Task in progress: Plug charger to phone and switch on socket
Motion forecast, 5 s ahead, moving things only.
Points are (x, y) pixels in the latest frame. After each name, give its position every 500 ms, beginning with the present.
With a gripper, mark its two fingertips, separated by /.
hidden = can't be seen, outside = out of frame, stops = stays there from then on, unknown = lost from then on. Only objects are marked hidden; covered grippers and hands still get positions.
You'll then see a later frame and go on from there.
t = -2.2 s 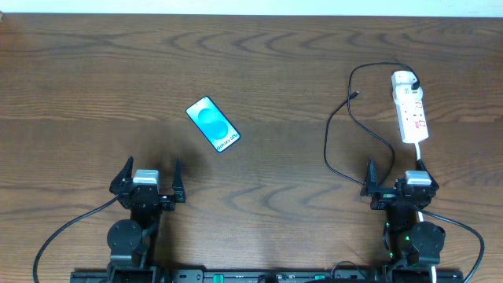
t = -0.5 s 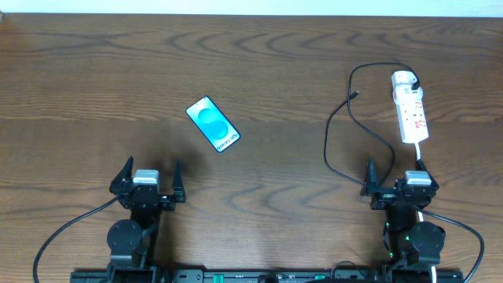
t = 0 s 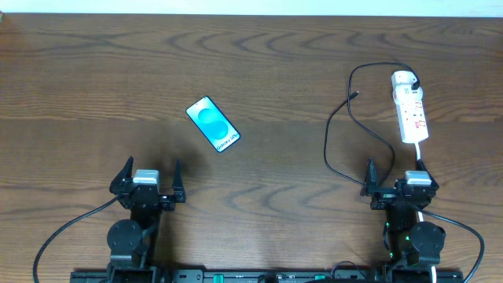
robot's left gripper: (133, 159)/(177, 163) (133, 159)/(177, 163) (132, 159)/(177, 163) (127, 149)/(178, 155) (115, 120)/(173, 128) (128, 83)/(180, 90) (161, 97)/(206, 106) (162, 90)/(205, 88) (166, 73)/(214, 58) (178, 84)/(217, 64) (186, 103)/(218, 84)

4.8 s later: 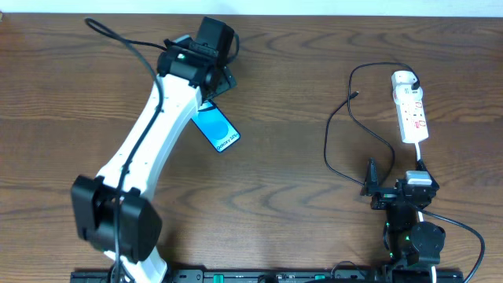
blue-screen smartphone: (213, 124) (213, 124) (213, 124) (213, 124) (213, 124) (212, 125) (211, 127) (211, 133) (215, 127) (233, 132) (257, 133)
robot's left gripper: (184, 95)/(219, 77) (184, 112)/(214, 91) (191, 125)/(219, 104) (193, 130)/(221, 109) (199, 138)/(226, 119) (199, 136)/(226, 118) (202, 135)/(223, 121) (201, 141)/(223, 130) (207, 134)/(229, 122) (227, 140)/(249, 127) (253, 142)/(271, 124)

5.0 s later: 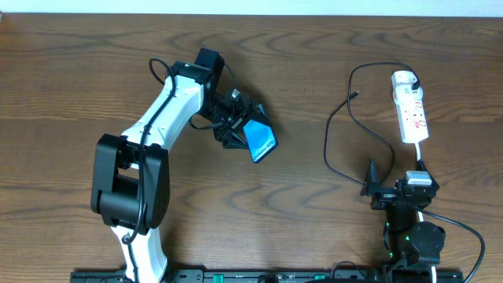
blue-screen smartphone: (257, 133) (271, 131) (274, 130) (276, 129) (276, 129) (275, 129) (272, 130) (272, 130) (274, 122) (271, 118) (271, 118)
robot's left gripper: (253, 142)/(271, 124) (266, 141)/(281, 120) (269, 140)/(283, 118) (270, 140)/(283, 117) (270, 139)/(283, 117) (269, 139)/(283, 118) (267, 141)/(281, 119) (266, 140)/(281, 118) (268, 132)/(282, 111) (267, 128)/(281, 106) (266, 128)/(280, 106)
robot's right gripper: (377, 161)/(424, 162) (377, 161)/(424, 162) (377, 161)/(424, 162) (377, 161)/(424, 162) (372, 160)/(414, 162) (396, 150)/(408, 165) (405, 142)/(429, 155) (368, 111)/(398, 123) (339, 104)/(363, 113) (278, 133)/(309, 139) (271, 126)/(296, 139)

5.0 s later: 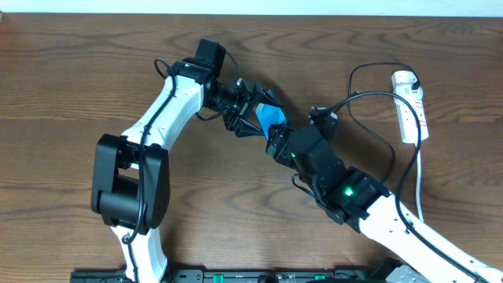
blue-screen smartphone: (271, 118) (271, 118) (271, 118) (271, 118) (271, 118) (271, 118) (276, 114) (281, 110) (291, 103) (293, 96) (260, 84)
robot's left gripper: (266, 128)/(280, 106) (266, 128)/(280, 106) (266, 128)/(280, 106) (266, 128)/(280, 106) (266, 128)/(280, 106) (266, 128)/(280, 106) (265, 131)/(284, 100) (252, 121)/(268, 90) (206, 128)/(221, 95) (140, 147)/(178, 126) (131, 196)/(165, 170)
robot's right gripper: (271, 126)/(296, 139) (267, 122)/(284, 131) (268, 123)/(277, 127) (271, 126)/(275, 128) (272, 127)/(273, 128) (273, 128)/(273, 128) (272, 129)/(272, 129) (275, 127)/(275, 127) (295, 112)/(295, 112) (301, 103)/(301, 103) (271, 93)/(271, 93)

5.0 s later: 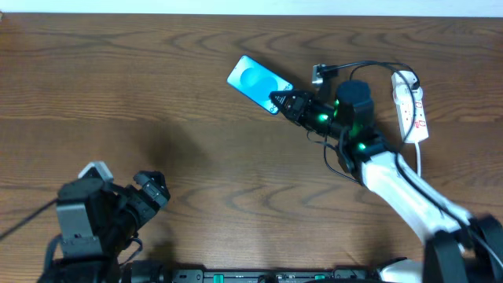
blue-screen smartphone: (260, 84) (248, 94) (241, 104) (234, 110) (228, 111) (229, 109) (275, 82) (291, 68) (273, 107) (249, 127) (235, 130)
robot's left gripper: (131, 196)/(165, 170) (161, 165)/(174, 136) (220, 138)/(229, 112) (232, 131)/(236, 106) (230, 132)/(234, 108) stops
robot's right gripper: (271, 93)/(271, 93) (263, 105)/(263, 105) (259, 110)/(259, 110) (239, 121)/(239, 121) (236, 121)/(236, 121) (245, 113)/(245, 113) (297, 87)/(297, 87) (301, 75)/(301, 75) (288, 109)/(288, 109) (264, 130)/(264, 130) (248, 133)/(248, 133)

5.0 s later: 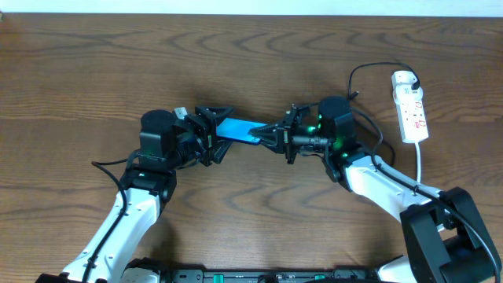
blue-screen smartphone: (235, 130) (225, 132) (225, 130) (225, 131) (225, 132) (224, 131) (222, 128) (222, 126) (220, 122) (219, 118) (218, 116)
robot's left gripper: (232, 133)/(233, 108) (231, 129)/(231, 112) (231, 127)/(231, 121) (231, 128)/(231, 122) (230, 130)/(230, 124) (230, 129)/(230, 123) (230, 124)/(229, 117) (229, 122)/(228, 116) (222, 114)/(222, 111) stops
robot's right gripper: (248, 133)/(248, 133) (239, 135)/(239, 135) (239, 132)/(239, 132) (239, 134)/(239, 134) (238, 134)/(238, 134) (239, 132)/(239, 132) (240, 121)/(241, 128) (240, 118)/(241, 130) (251, 112)/(253, 125) (257, 108)/(263, 118) (256, 117)/(261, 129)

